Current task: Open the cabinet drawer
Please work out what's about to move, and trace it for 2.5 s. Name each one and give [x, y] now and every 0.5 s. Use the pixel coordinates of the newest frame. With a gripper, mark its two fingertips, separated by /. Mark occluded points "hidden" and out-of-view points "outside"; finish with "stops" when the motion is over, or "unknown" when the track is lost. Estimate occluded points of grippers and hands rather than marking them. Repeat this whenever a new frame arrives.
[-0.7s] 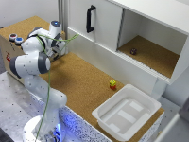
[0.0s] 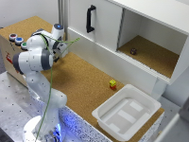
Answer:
gripper: [58, 56]/[51, 50] [58, 57]/[52, 50] [57, 56]/[53, 52] [56, 54]/[55, 53] [56, 55]/[55, 53] [58, 56]/[57, 54]

